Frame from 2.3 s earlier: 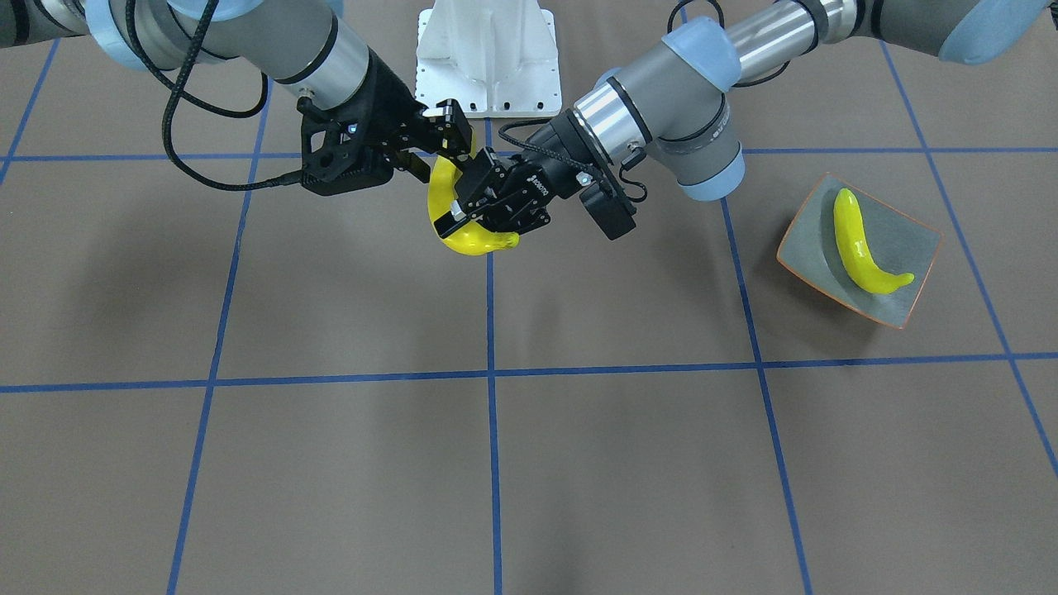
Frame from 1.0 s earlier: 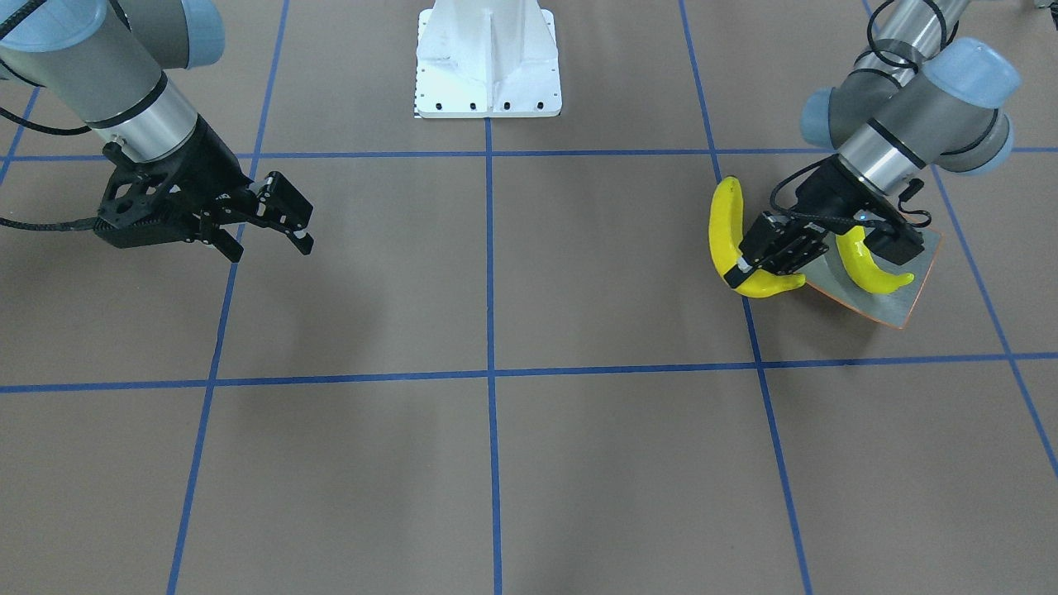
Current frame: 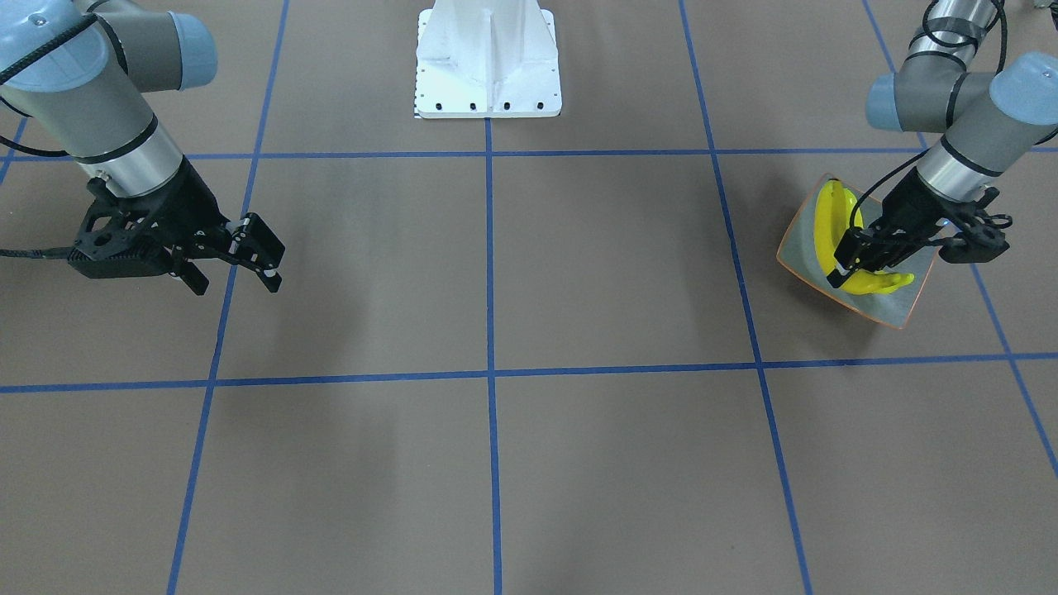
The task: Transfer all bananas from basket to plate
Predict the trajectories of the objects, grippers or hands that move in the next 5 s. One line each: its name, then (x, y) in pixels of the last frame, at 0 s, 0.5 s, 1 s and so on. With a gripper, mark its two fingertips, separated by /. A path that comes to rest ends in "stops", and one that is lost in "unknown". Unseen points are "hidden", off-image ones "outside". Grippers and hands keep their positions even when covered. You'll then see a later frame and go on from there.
robot's left gripper: (848, 283)/(831, 283) (854, 281)/(836, 283) (864, 277)/(845, 278) (859, 278)/(840, 279) (857, 278)/(839, 279) (872, 275)/(831, 277) (873, 262)/(826, 260) (914, 257)/(863, 250) (926, 254)/(874, 246) stops
robot's right gripper: (275, 286)/(208, 289) (270, 295)/(203, 296) (270, 297)/(203, 298) (270, 297)/(203, 298) (270, 296)/(203, 298) (271, 296)/(204, 297) (268, 295)/(201, 297) (204, 301)/(133, 303) (24, 288)/outside outside outside

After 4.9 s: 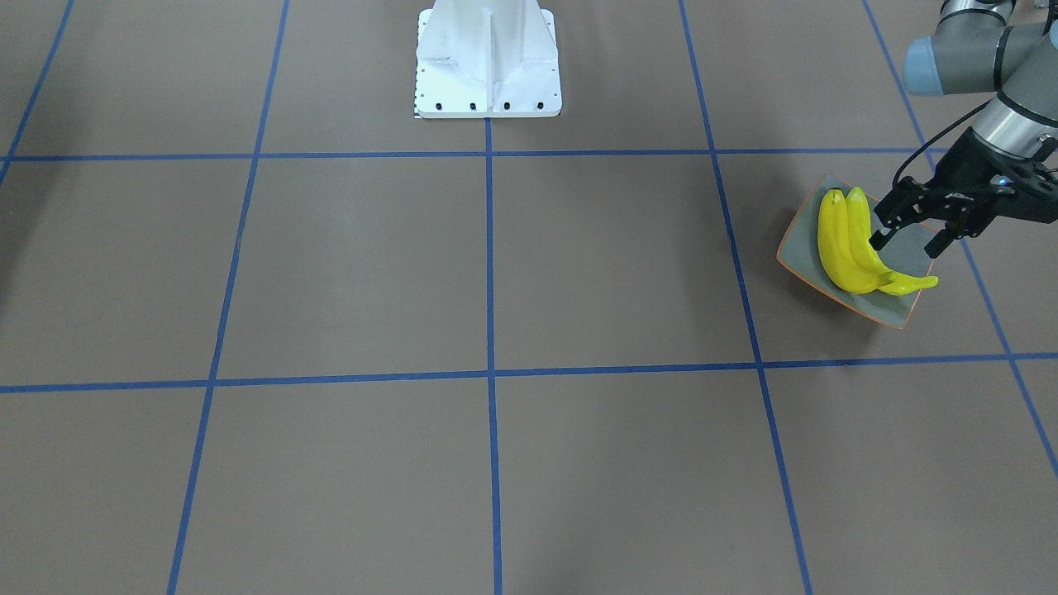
robot's left gripper: (925, 256)/(874, 248) (926, 257)/(874, 249) (925, 258)/(873, 249) (924, 258)/(872, 250) (923, 259)/(871, 250) (923, 259)/(871, 250) (921, 259)/(869, 250) (920, 260)/(867, 251) (912, 265)/(861, 258) (873, 289)/(825, 283) (774, 305)/(729, 300)

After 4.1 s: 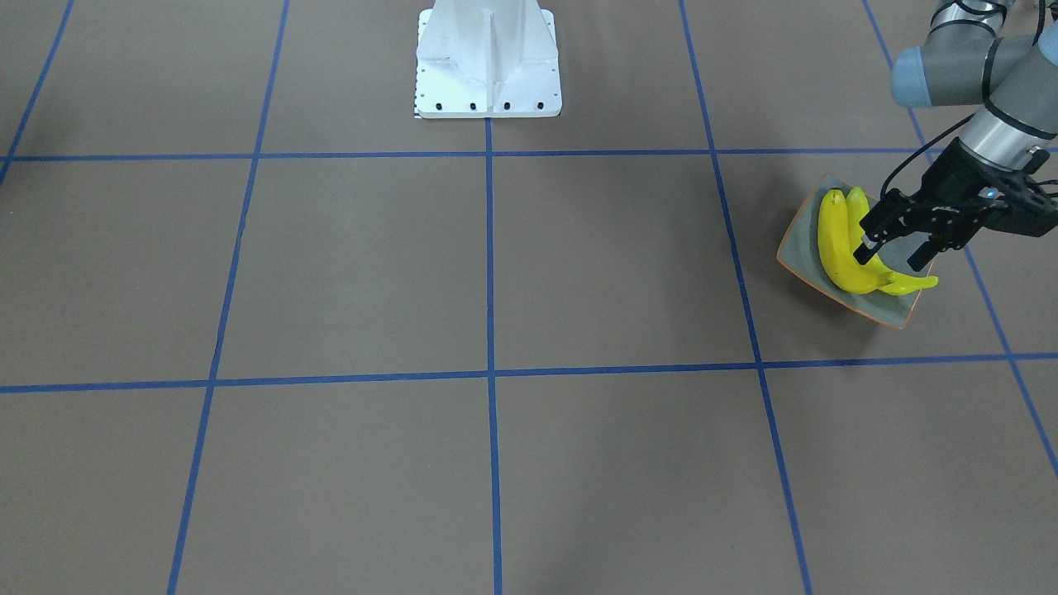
large curved yellow banana: hidden hidden hidden (4, 450) (150, 412) (288, 373) (346, 309) (385, 257) (416, 209) (431, 179) (438, 174)
robot's left gripper: (908, 269)/(858, 261) (858, 294)/(812, 288) (755, 307)/(710, 302) (679, 309)/(633, 304) (611, 291)/(563, 284) (551, 270)/(507, 259) (522, 255)/(481, 241) (509, 248)/(474, 234) (493, 252)/(464, 239) (483, 258)/(459, 246) (473, 252)/(449, 238)
robot's right gripper: outside outside outside (2, 418)/outside (169, 398)/(151, 401) (305, 330)/(296, 336) (353, 265)/(350, 275) (394, 206)/(396, 219) (417, 166)/(424, 180) (431, 135)/(443, 151) (434, 130)/(449, 146)

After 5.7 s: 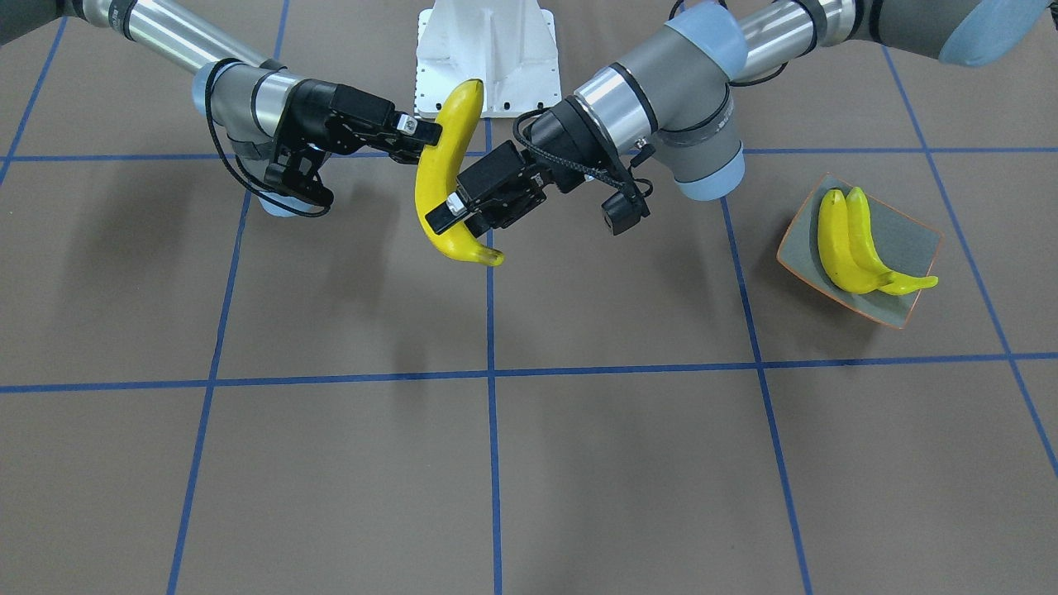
large curved yellow banana: (443, 178) (443, 180) (441, 180) (440, 180) (475, 186) (511, 192) (627, 216) (725, 236) (783, 247) (827, 245) (852, 236)
robot's left gripper: (458, 238)/(434, 224) (455, 235)/(433, 223) (448, 228)/(428, 216) (441, 221)/(423, 210) (435, 219)/(423, 211) (495, 230)/(482, 223) (627, 260)/(614, 253) (719, 272)/(703, 265) (773, 280)/(755, 275) (826, 288)/(806, 283) (853, 267)/(833, 267)
robot's right gripper: (440, 136)/(454, 151) (439, 137)/(454, 153) (439, 136)/(453, 153) (439, 136)/(453, 153) (428, 130)/(451, 160) (373, 139)/(405, 185) (356, 205)/(363, 252) (345, 274)/(325, 313) (293, 323)/(257, 353) (249, 341)/(206, 368) (200, 357)/(150, 382)

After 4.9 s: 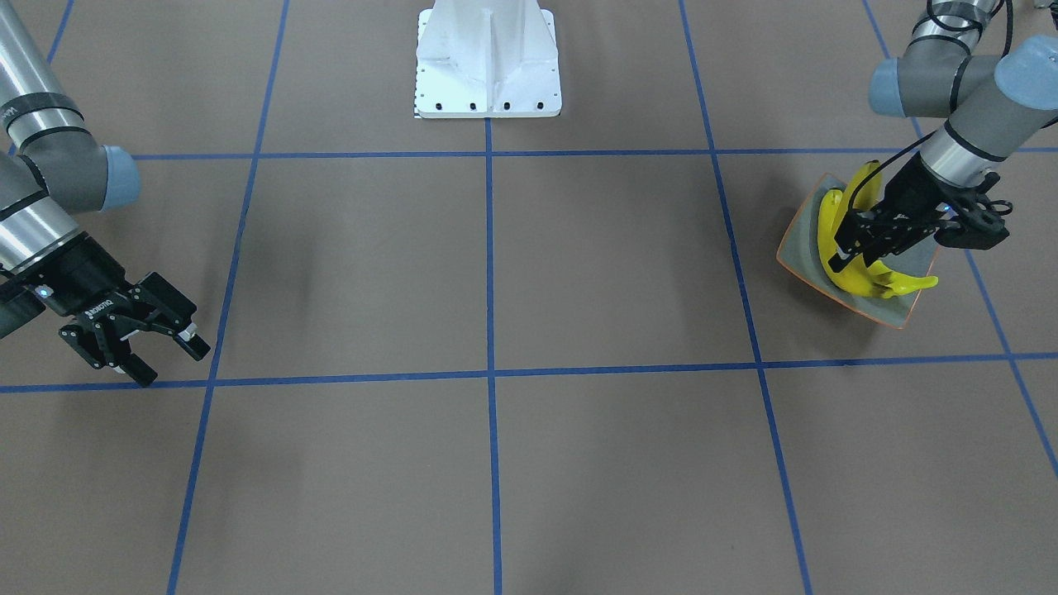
large curved yellow banana: (855, 236) (839, 235) (825, 233) (822, 235) (820, 236) (824, 243) stops
robot's left gripper: (852, 271)/(831, 269) (835, 262)/(815, 263) (822, 260)/(802, 261) (825, 258)/(805, 258) (827, 256)/(806, 257) (852, 250)/(811, 251) (870, 233)/(827, 233) (816, 233)/(768, 228) (765, 231)/(714, 224) stops
robot's right gripper: (205, 356)/(156, 381) (193, 358)/(143, 382) (190, 357)/(140, 381) (188, 356)/(138, 380) (188, 352)/(137, 377) (189, 348)/(139, 374) (174, 350)/(124, 375) (49, 371)/outside outside outside outside

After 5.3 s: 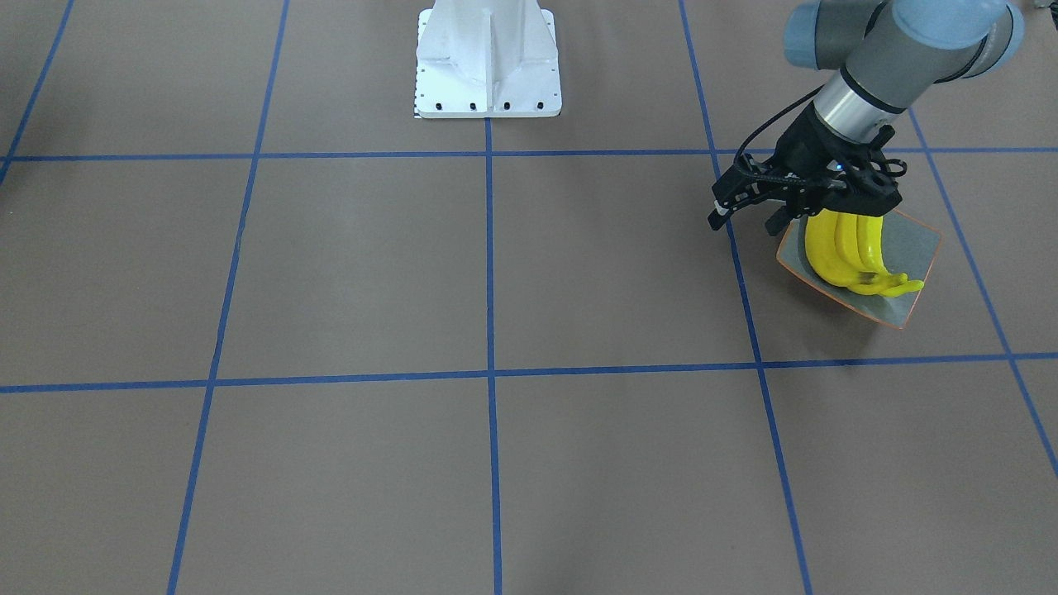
straighter yellow banana: hidden hidden hidden hidden hidden hidden hidden hidden (141, 393) (245, 337) (350, 280)
robot's left gripper: (767, 232)/(714, 225) (767, 230)/(714, 223) (767, 229)/(714, 221) (768, 228)/(716, 220) (771, 225)/(718, 217) (767, 225)/(714, 218) (748, 239)/(695, 233) (720, 262)/(668, 261) (694, 267)/(642, 268) (639, 276)/(594, 272) (574, 258)/(533, 254)
robot's right gripper: outside outside outside outside outside outside outside outside (187, 351)/(158, 359) (344, 279)/(318, 292) (419, 212)/(395, 231)

